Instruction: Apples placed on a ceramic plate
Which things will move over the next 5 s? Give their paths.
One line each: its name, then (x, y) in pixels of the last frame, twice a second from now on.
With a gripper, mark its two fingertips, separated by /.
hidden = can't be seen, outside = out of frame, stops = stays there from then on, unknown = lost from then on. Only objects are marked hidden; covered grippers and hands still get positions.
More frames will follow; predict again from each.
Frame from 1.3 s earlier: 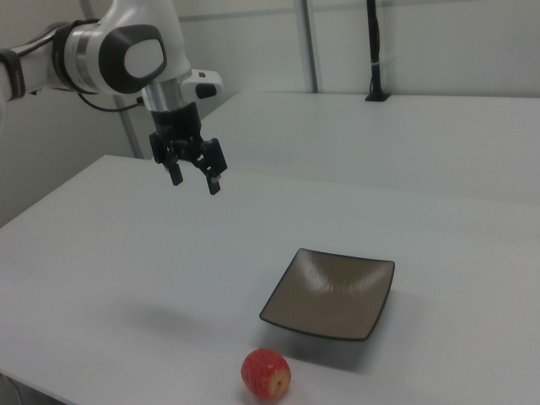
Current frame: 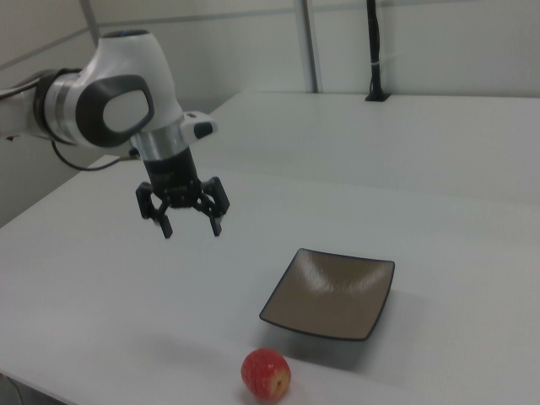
red apple: (266, 374) (266, 374) (266, 374) (266, 374) (264, 370) (260, 362) (256, 355) (274, 312) (296, 276) (310, 288) (320, 294)
black two-finger gripper: (168, 237)/(218, 235) (198, 291)/(248, 277) (229, 345)/(278, 318) (237, 368)/(286, 340) (238, 372)/(284, 345) (237, 367)/(279, 343) (236, 361)/(274, 341) (255, 319)/(292, 299) (274, 279)/(313, 260) (279, 276)/(325, 256) (261, 261)/(309, 246)

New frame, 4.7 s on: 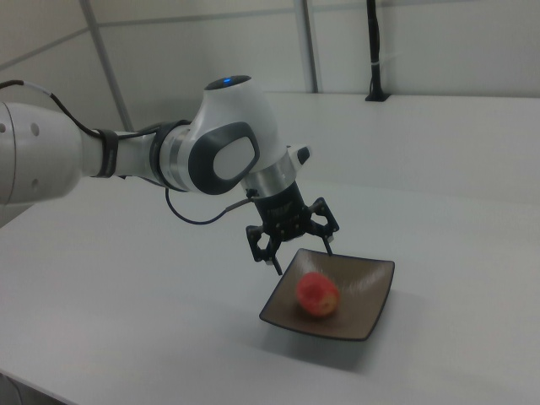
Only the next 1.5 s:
red apple: (317, 294) (323, 294) (329, 293) (334, 292)
black two-finger gripper: (281, 274)/(331, 255) (244, 249)/(290, 239) (207, 223)/(249, 223) (173, 199)/(212, 208)

